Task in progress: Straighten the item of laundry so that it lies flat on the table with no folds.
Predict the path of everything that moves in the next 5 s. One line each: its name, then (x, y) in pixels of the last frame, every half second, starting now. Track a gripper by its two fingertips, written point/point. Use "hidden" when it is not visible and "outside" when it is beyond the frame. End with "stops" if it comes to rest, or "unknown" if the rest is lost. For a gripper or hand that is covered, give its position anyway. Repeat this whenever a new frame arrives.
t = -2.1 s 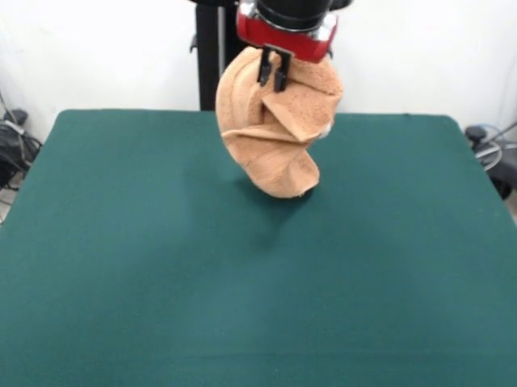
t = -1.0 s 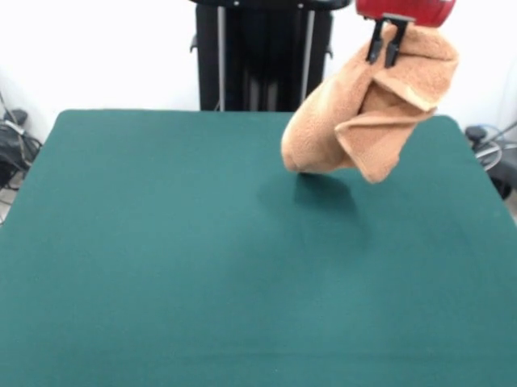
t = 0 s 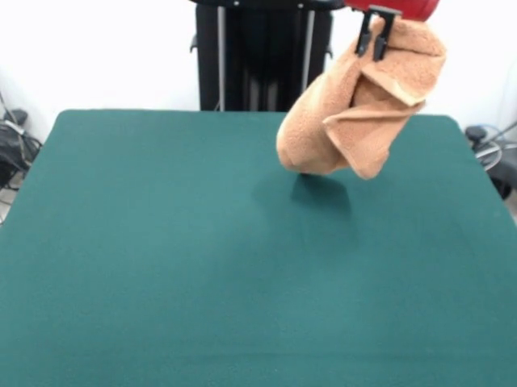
orange towel: (360, 103) (371, 139) (374, 200) stops
gripper: (371, 58)/(370, 58) (388, 54)/(381, 53) (408, 56)/(375, 50) (410, 55)/(377, 50) (411, 63)/(378, 58) (404, 107)/(372, 102) (407, 124)/(378, 119) (413, 125)/(384, 120) (424, 141)/(395, 134) (450, 185)/(419, 178) (454, 202)/(423, 194)

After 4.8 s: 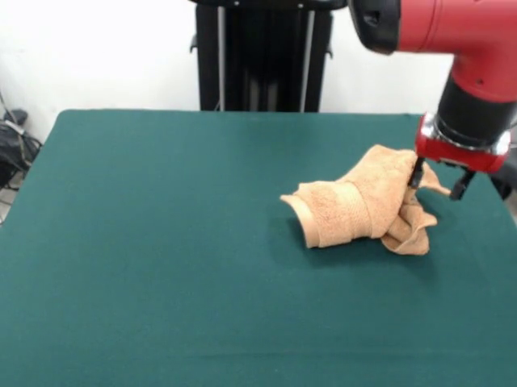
orange towel: (373, 202) (373, 202) (371, 202) (361, 207) (359, 205) (360, 206) (361, 206) (360, 204) (355, 201) (352, 192) (359, 183)
gripper: (453, 199)/(422, 192) (453, 205)/(422, 197) (444, 211)/(413, 203) (423, 225)/(393, 215) (416, 215)/(387, 206) (405, 208)/(405, 208) (411, 206)/(411, 206) (412, 204)/(412, 204) (418, 190)/(418, 190) (422, 166)/(422, 166) (424, 130)/(424, 130)

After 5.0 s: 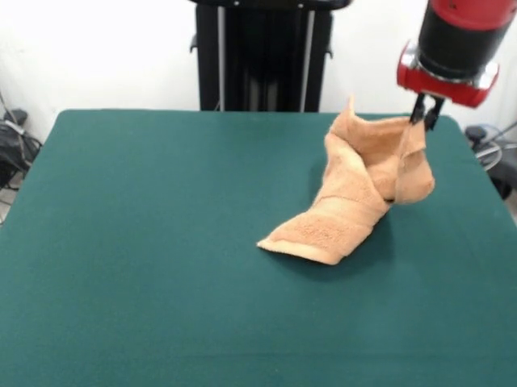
orange towel: (359, 183) (380, 185) (393, 187) (403, 175) (398, 156) (399, 149) (393, 146) (386, 162) stops
gripper: (424, 130)/(424, 130) (427, 97)/(427, 97) (435, 81)/(435, 81) (431, 44)/(431, 44) (421, 20)/(421, 20) outside outside outside outside outside outside

